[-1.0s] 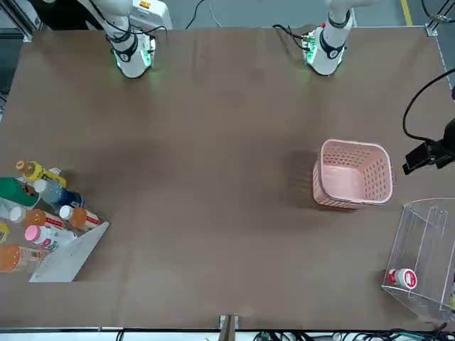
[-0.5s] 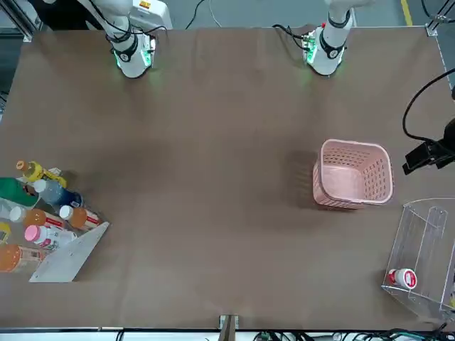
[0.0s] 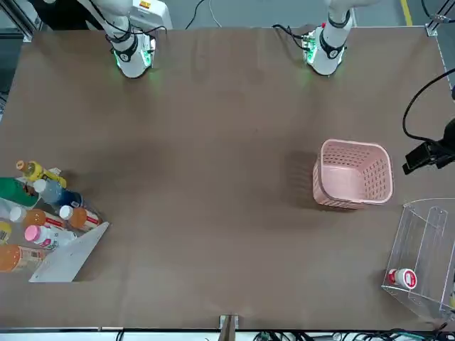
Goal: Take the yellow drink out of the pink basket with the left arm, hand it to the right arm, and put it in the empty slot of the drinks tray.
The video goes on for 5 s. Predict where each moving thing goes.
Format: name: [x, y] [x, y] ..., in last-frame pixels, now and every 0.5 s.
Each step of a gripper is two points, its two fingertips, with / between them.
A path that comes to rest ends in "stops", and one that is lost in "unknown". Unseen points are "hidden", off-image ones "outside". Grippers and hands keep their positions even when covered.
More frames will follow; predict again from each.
left gripper: outside outside outside outside outside outside [17, 128]/[0, 121] [24, 137]/[0, 130] [28, 137]/[0, 131] [31, 134]/[0, 129] [34, 131]/[1, 130]

